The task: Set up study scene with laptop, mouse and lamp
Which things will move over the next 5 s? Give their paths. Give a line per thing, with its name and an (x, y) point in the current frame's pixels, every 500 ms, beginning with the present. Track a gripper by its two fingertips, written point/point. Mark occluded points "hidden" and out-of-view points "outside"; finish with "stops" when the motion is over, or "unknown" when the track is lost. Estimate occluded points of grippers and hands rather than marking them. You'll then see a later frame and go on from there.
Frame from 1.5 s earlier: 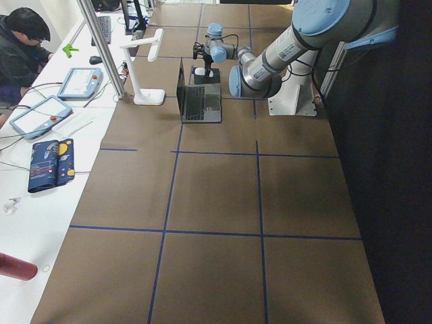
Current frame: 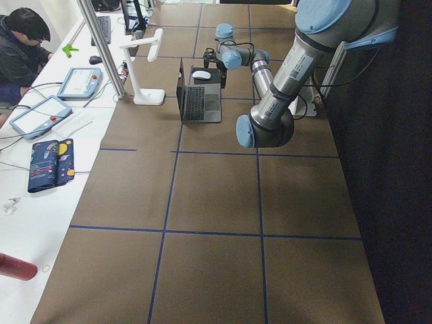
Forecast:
robot's left gripper: (222, 87)/(222, 76) (216, 105)/(219, 93) (199, 134)/(205, 120) (196, 175)/(204, 157) (199, 224)/(205, 201) (203, 245)/(206, 220) stops

